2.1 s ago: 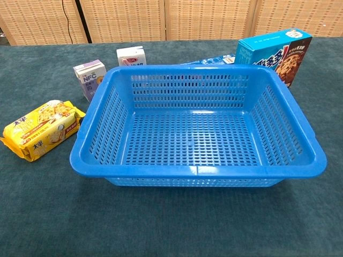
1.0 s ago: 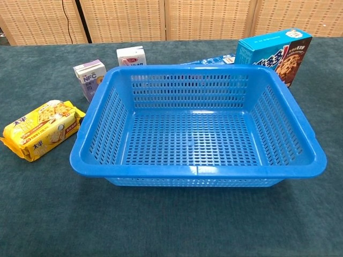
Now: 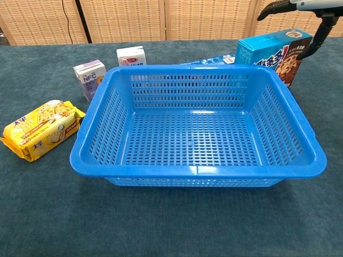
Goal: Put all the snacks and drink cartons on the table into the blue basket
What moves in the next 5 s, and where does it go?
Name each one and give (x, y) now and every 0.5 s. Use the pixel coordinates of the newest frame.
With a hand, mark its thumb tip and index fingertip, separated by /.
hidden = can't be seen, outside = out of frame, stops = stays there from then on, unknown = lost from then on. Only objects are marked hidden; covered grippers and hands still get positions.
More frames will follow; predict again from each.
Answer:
blue and brown cookie box: (271, 63) (263, 58) (261, 35) (245, 13) (221, 69) (222, 87) (218, 95) stops
left robot hand: outside outside outside outside outside outside outside outside outside (30, 145)/(45, 84) (42, 141)/(49, 87)
right robot hand: (298, 58)/(258, 19) (274, 35)/(249, 29) (278, 17)/(252, 10) outside (251, 30)/(198, 14) (276, 67)/(213, 12) outside outside outside outside outside

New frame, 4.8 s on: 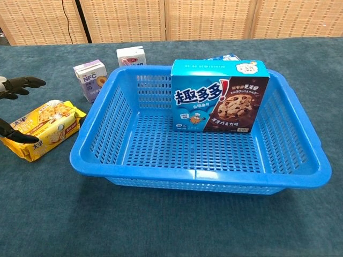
yellow cracker pack: (42, 130) (46, 125) (44, 118) (19, 69) (23, 13) (117, 60) (206, 105) (220, 139) (219, 145) stops
left robot hand: (38, 140)/(45, 83) (48, 143)/(55, 93) (46, 130)/(52, 91) (17, 85)/(21, 35) outside (108, 104)/(174, 36) (179, 133)/(241, 81) (204, 140)/(266, 89) (141, 47)/(186, 29) (78, 19)/(98, 3) (81, 67)/(95, 22)

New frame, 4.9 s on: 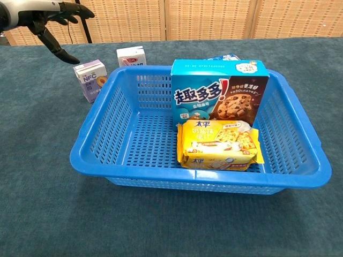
purple juice carton: (92, 81) (92, 81) (93, 81) (87, 67) (84, 28) (109, 50) (142, 114) (139, 136) (135, 133) stops
left robot hand: (79, 62)/(94, 16) (91, 84)/(100, 43) (96, 82)/(102, 58) (90, 66)/(95, 51) (84, 24)/(92, 17) (103, 49)/(122, 36) (136, 121)/(174, 83) (139, 106)/(191, 48) (117, 38)/(146, 0) (112, 40)/(128, 5) (119, 56)/(131, 17)

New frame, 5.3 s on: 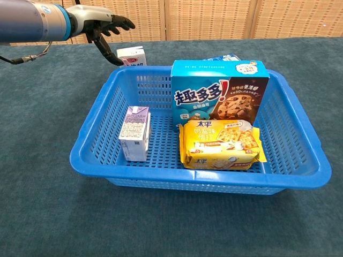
white milk carton: (133, 67) (133, 65) (133, 46) (130, 6) (116, 39) (134, 82) (139, 86) stops
left robot hand: (123, 64)/(135, 27) (124, 67)/(135, 46) (132, 48)/(133, 21) (119, 0)/(124, 0) (113, 43)/(118, 3) (116, 75)/(147, 17) (96, 35)/(126, 0) outside outside outside outside
right robot hand: outside outside outside outside outside outside outside outside (307, 29)/(268, 0) (266, 58)/(227, 19) (242, 69)/(208, 37)

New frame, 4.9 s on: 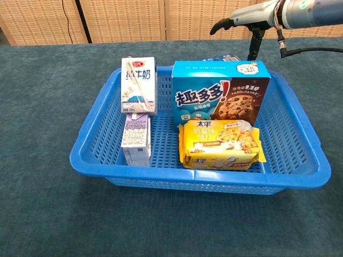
blue Oreo box: (204, 73) (204, 73) (200, 60) (199, 27) (219, 8) (256, 13) (287, 32) (286, 66) (232, 95) (203, 112) (213, 119)
right robot hand: (247, 67)/(211, 34) (225, 73)/(197, 51) (213, 58)/(201, 47) (216, 27)/(202, 16) (243, 6)/(225, 0) (287, 10)/(263, 0) (323, 27)/(298, 8) (315, 64)/(288, 42) (263, 91)/(233, 69) (237, 104)/(188, 61) (257, 97)/(191, 23)

